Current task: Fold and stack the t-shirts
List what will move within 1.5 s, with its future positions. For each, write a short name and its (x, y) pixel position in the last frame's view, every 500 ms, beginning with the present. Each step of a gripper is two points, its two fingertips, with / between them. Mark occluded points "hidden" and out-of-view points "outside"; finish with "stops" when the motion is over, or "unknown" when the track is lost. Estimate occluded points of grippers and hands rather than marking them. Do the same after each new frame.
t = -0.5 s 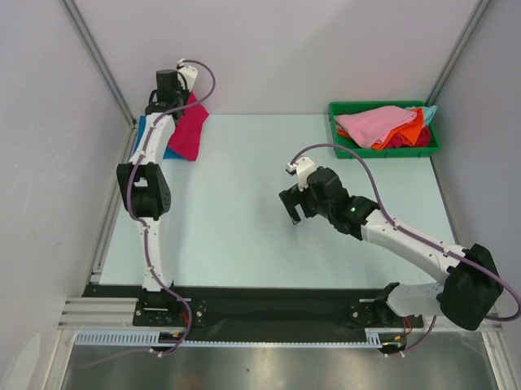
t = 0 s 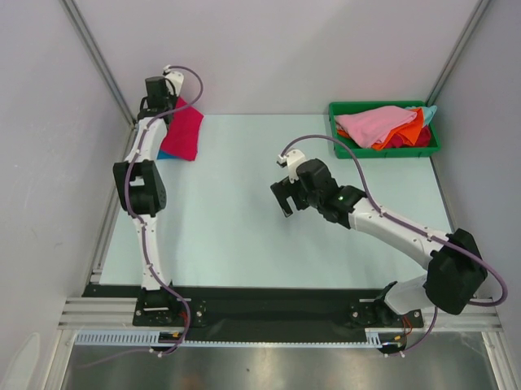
folded red t-shirt: (181, 132) (176, 132) (171, 133) (167, 134)
robot's left gripper: (163, 107)/(164, 107) (147, 109)/(159, 112) (143, 123)/(167, 122) (218, 203)/(241, 202)
robot's right gripper: (281, 202)/(304, 186) (277, 200)/(301, 186) (288, 200)/(315, 189) (317, 236)/(338, 243)

